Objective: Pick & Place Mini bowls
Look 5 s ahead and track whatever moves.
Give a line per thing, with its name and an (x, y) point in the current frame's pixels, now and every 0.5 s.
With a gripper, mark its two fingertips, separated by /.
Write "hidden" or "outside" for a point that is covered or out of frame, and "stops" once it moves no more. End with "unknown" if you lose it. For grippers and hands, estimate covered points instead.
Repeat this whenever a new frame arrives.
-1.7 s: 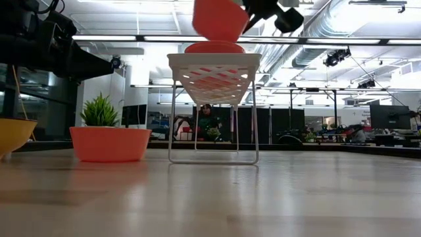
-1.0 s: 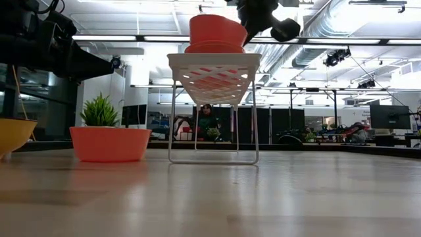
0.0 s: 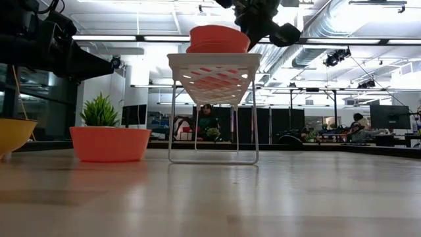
red bowl: (219, 40) (216, 44) (214, 47) stops
robot's right gripper: (240, 53)/(240, 53) (234, 53)/(236, 55) (233, 49)/(240, 55) (234, 11)/(240, 19) outside (292, 1)/(293, 12) (325, 39)/(322, 50) (346, 35)/(340, 46) (349, 45)/(343, 55) (337, 48)/(331, 56) (335, 48)/(330, 56)

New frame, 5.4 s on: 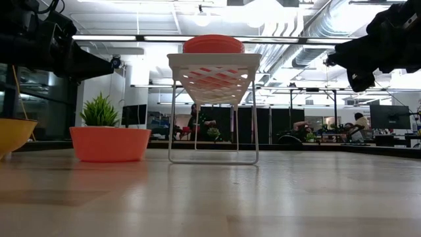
robot's left gripper: (113, 71)/(112, 67) (113, 70)/(111, 66) (99, 73)/(93, 69) (83, 81)/(77, 76) (37, 102)/(27, 95) (31, 124)/(16, 120) (38, 131)/(25, 127) (40, 124)/(27, 120) (31, 124)/(12, 120) (29, 130)/(9, 127) (25, 132)/(13, 131)

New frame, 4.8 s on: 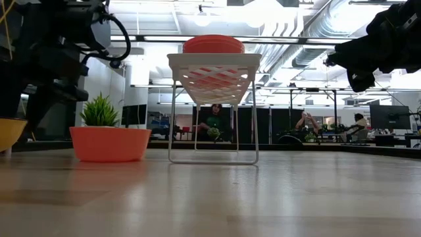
yellow bowl: (3, 136) (2, 135) (29, 96) (56, 58) (111, 30) (174, 22) (207, 38) hidden hidden hidden hidden
robot's left gripper: (28, 133)/(8, 130) (16, 131)/(15, 131) (25, 107)/(25, 107) (64, 63)/(64, 63) (121, 28)/(121, 28) (173, 23)/(173, 23) (198, 40)/(198, 40) (203, 49)/(203, 49) (206, 56)/(206, 56) (204, 61)/(204, 61) (206, 61)/(208, 58)

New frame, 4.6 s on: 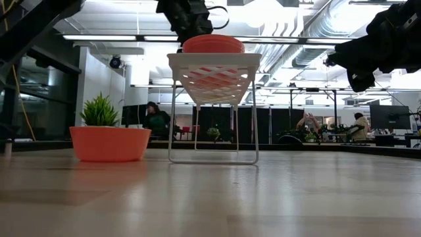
robot's left gripper: (205, 60)/(205, 60) (208, 60)/(210, 57) (198, 52)/(200, 48) (169, 54)/(170, 52) (154, 82)/(153, 79) (147, 117)/(145, 116) (144, 126)/(140, 125) (142, 130)/(137, 129) (138, 130)/(133, 128) (140, 129)/(136, 128) (133, 136)/(129, 135)

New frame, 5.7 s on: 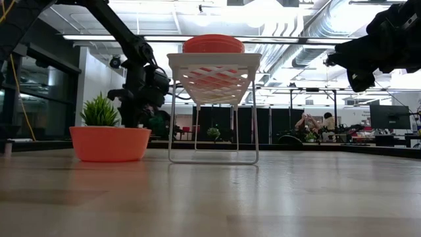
yellow bowl: hidden hidden (166, 59) (184, 49) (206, 38) hidden hidden hidden hidden hidden hidden
robot's left gripper: (131, 136)/(131, 136) (134, 107)/(134, 107) (162, 69)/(162, 69) (186, 47)/(186, 47) (201, 40)/(202, 40) (207, 56)/(207, 56) (209, 60)/(210, 58) (211, 60)/(213, 56) (204, 50)/(206, 46) (172, 31)/(171, 28) (145, 16)/(141, 12)

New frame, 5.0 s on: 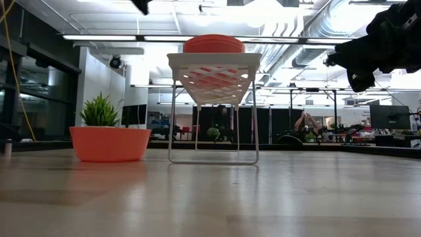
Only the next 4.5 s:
red bowl: (110, 144) (110, 144) (110, 144) (110, 144) (110, 144) (110, 144) (100, 141) (77, 134) (110, 48) (153, 17)
robot's left gripper: (145, 16)/(141, 12) (88, 36)/(79, 31) (61, 69)/(51, 65) (85, 103)/(82, 99) (102, 122)/(104, 121) (99, 133)/(101, 132) (93, 142)/(94, 141) (87, 136)/(87, 136) (116, 63)/(116, 63) (151, 28)/(151, 28)

